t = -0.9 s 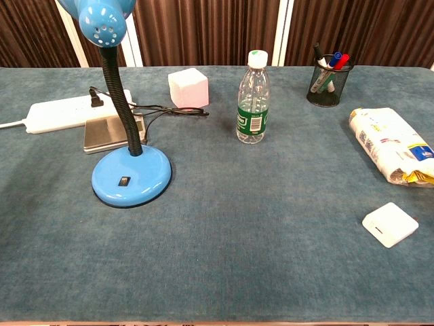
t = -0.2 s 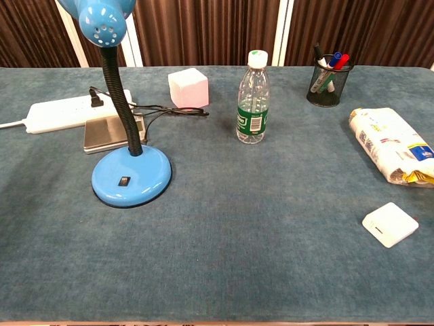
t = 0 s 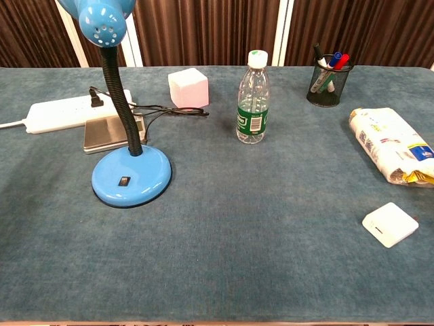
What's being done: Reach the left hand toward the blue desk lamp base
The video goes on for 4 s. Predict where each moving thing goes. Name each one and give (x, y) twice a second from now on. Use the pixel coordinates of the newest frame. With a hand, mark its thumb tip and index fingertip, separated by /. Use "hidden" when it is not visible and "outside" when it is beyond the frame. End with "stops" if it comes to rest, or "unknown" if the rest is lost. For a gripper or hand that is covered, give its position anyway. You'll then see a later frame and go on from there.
left robot hand: outside outside (2, 183)/(50, 141) (59, 210)/(101, 175) (75, 206)/(114, 173) (86, 207)/(124, 175) (89, 211)/(127, 180) (63, 189)/(96, 142) (22, 156)/(49, 84)

